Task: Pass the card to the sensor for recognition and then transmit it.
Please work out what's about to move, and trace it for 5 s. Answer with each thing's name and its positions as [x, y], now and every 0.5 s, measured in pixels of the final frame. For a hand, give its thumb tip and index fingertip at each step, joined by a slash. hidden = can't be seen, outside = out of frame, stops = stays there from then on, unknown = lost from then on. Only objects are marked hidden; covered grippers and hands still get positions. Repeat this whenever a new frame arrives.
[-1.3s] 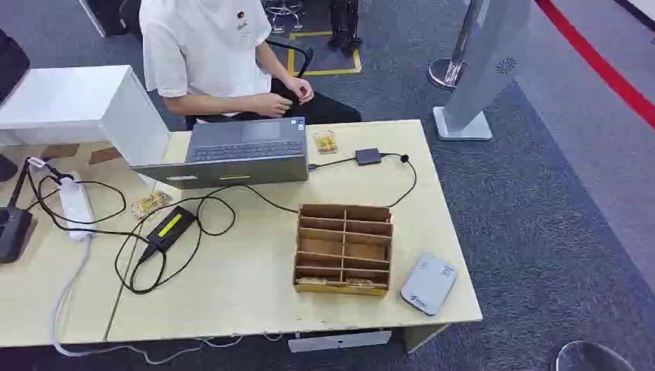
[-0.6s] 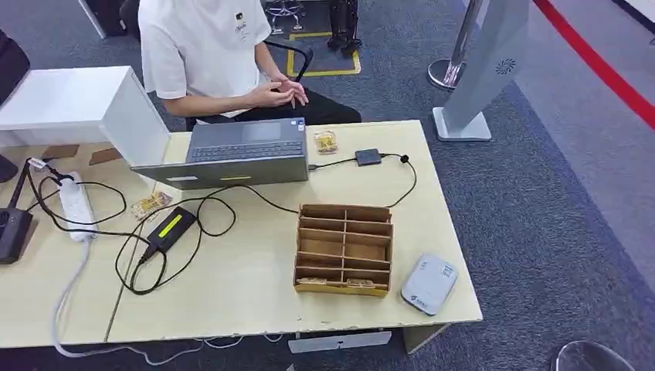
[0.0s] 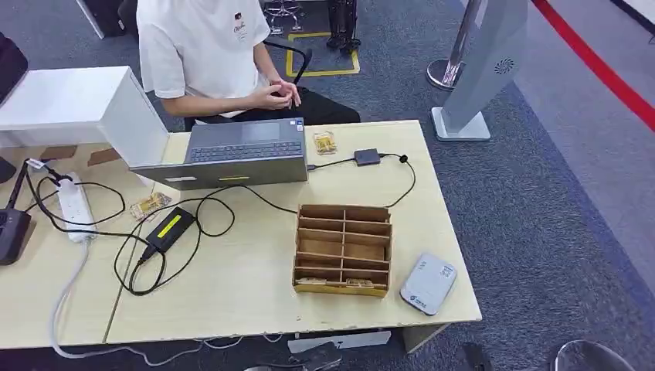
yellow printed card: [325, 141] [325, 141] [325, 141] [325, 141] [330, 124] [354, 117] [352, 115] [342, 118] [346, 118] [354, 114] [364, 119]
right robot hand: outside outside outside [555, 237]/[617, 213] [513, 137]/[552, 97] [424, 112]/[450, 47] [355, 115]/[368, 42] [334, 123]/[337, 59] [340, 122]/[341, 75] [351, 118]/[354, 88] [363, 122]/[367, 108]
human hand on the left: [280, 87]/[292, 96] [293, 106]/[305, 113] [305, 124]/[318, 129] [317, 142]/[332, 146] [322, 123]/[332, 130] [349, 113]/[357, 122] [343, 109]/[349, 117] [324, 112]/[332, 114] [310, 105]/[322, 107] [295, 91]/[310, 98] [278, 74]/[295, 84]
human hand on the right: [283, 89]/[294, 104] [291, 94]/[300, 107] [299, 99]/[305, 110] [306, 104]/[311, 113] [308, 105]/[314, 112] [300, 96]/[311, 112] [295, 90]/[306, 106] [294, 89]/[304, 102] [292, 87]/[303, 101] [290, 85]/[302, 101] [287, 74]/[299, 92]

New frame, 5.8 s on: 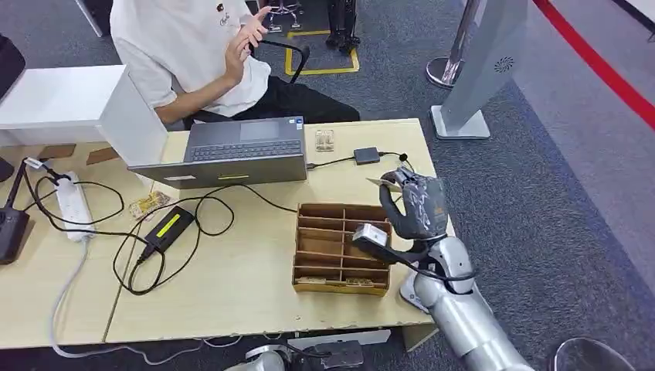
yellow printed card: [384, 183] [394, 209] [409, 216] [432, 220] [447, 221] [459, 225] [466, 230] [464, 235] [455, 242] [447, 250] [422, 235]
right robot hand: [383, 185]/[384, 176] [392, 211]/[395, 202] [410, 219]/[412, 210] [432, 224]/[434, 214] [445, 225]/[447, 216] [457, 229]/[460, 219] [465, 234]/[470, 225] [464, 238]/[469, 229] [454, 246]/[458, 235] [445, 254]/[448, 241] [420, 239]/[421, 226]
human hand on the left: [245, 43]/[250, 33] [249, 48]/[253, 37] [253, 51]/[257, 42] [261, 60]/[266, 52] [268, 65]/[274, 59] [273, 69]/[280, 64] stops
human hand on the right: [268, 9]/[265, 30] [274, 16]/[267, 36] [275, 21]/[269, 41] [286, 33]/[281, 53] [288, 37]/[287, 58] [290, 41]/[292, 63] [291, 43]/[293, 65] stops

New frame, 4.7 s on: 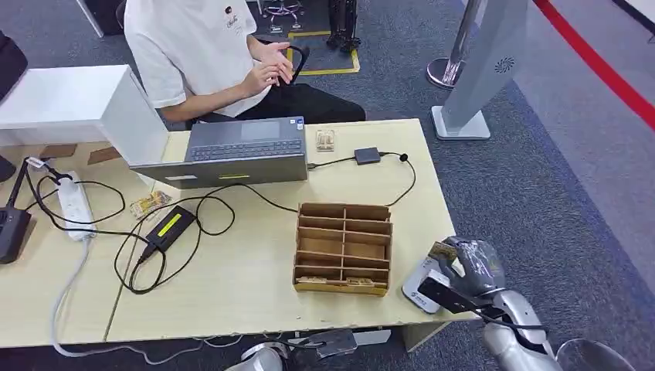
yellow printed card: [443, 253] [407, 222] [332, 159] [311, 144] [290, 129] [281, 109] [318, 71] hidden hidden [321, 118] [320, 113]
yellow printed card: [359, 283] [359, 283] [359, 283] [359, 283] [359, 283] [359, 283] [359, 283] [359, 279] [359, 274] [355, 260] [355, 260]
brown divided organizer box: [343, 249] [343, 249] [343, 249] [343, 249] [343, 249] [343, 249] [343, 249] [343, 246] [342, 240] [339, 228] [339, 227]
right robot hand: [441, 257]/[444, 243] [405, 226]/[406, 214] [332, 163]/[331, 152] [313, 148]/[311, 136] [294, 134]/[291, 121] [279, 126]/[274, 104] [285, 147]/[270, 79] [296, 149]/[287, 83] [311, 162]/[306, 100] [344, 212]/[338, 167] [360, 238]/[357, 188]
human hand on the left: [274, 72]/[280, 66] [271, 72]/[275, 68] [288, 89]/[303, 112] [281, 98]/[293, 116] [275, 106]/[283, 121] [276, 105]/[282, 116] [307, 69]/[316, 75] [313, 138]/[332, 144] [318, 191]/[344, 196] [314, 179]/[339, 184] [313, 143]/[328, 151]
human hand on the right: [289, 45]/[291, 67] [287, 47]/[290, 69] [310, 94]/[316, 105] [318, 92]/[324, 102] [325, 90]/[332, 100] [329, 85]/[336, 94] [317, 68]/[324, 75] [316, 88]/[324, 97] [314, 106]/[325, 115] stops

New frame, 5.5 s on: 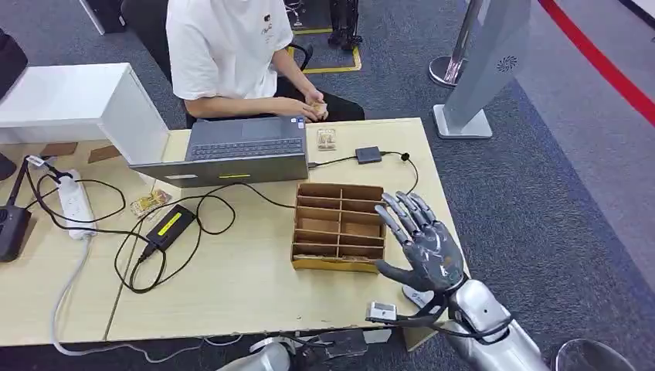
yellow printed card: [318, 109] [312, 109] hidden hidden [327, 124] [326, 135] stops
right robot hand: [377, 264]/[377, 208] [380, 283]/[367, 230] [367, 304]/[351, 250] [346, 306]/[332, 253] [331, 306]/[319, 254] [328, 290]/[317, 238] [332, 272]/[323, 220] [343, 266]/[334, 214] [350, 262]/[342, 210] [354, 261]/[346, 210] [357, 260]/[349, 210]
human hand on the left: [312, 107]/[317, 118] [310, 104]/[314, 112] [305, 105]/[307, 113] [294, 110]/[300, 116] [293, 112]/[301, 118] [298, 111]/[307, 118] stops
human hand on the right: [315, 102]/[323, 111] [311, 102]/[318, 116] [309, 101]/[316, 114] [314, 108]/[329, 114] [316, 120]/[338, 122] [316, 135]/[333, 139] [316, 140]/[329, 147] [317, 138]/[333, 145] stops

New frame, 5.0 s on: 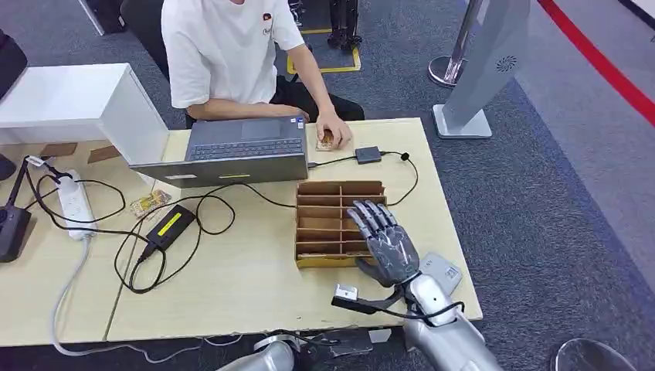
yellow printed card: [359, 256] [360, 254] [360, 254] [365, 248] [365, 247] [365, 247] [365, 247] [365, 247] [364, 250] [363, 254] [358, 232]
right robot hand: [357, 260]/[349, 210] [360, 259]/[353, 209] [361, 259]/[354, 209] [370, 252]/[365, 200] [370, 256]/[366, 204] [369, 263]/[364, 211] [366, 269]/[358, 219] [364, 271]/[356, 223] [364, 264]/[357, 234] [365, 256]/[358, 247] [359, 231]/[353, 220]

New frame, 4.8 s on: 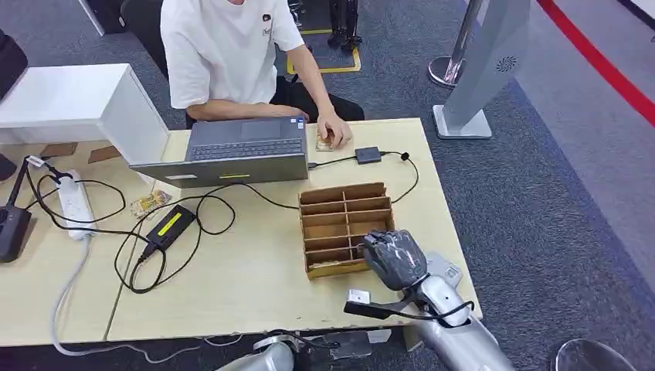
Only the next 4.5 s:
yellow printed card: [364, 253] [348, 201] [334, 160] [318, 105] hidden [323, 130] [326, 136] stops
right robot hand: [366, 255]/[359, 245] [349, 196]/[345, 183] [334, 153]/[330, 141] [308, 103]/[302, 90] [309, 120]/[298, 88] [363, 126]/[356, 67] [480, 117]/[500, 53] [583, 126]/[623, 62] [620, 187]/[653, 147] outside
human hand on the right: [323, 136]/[336, 143] [336, 131]/[348, 138] [324, 134]/[338, 140] [291, 102]/[310, 117] [301, 115]/[316, 126] [313, 131]/[328, 138] [316, 135]/[329, 144] stops

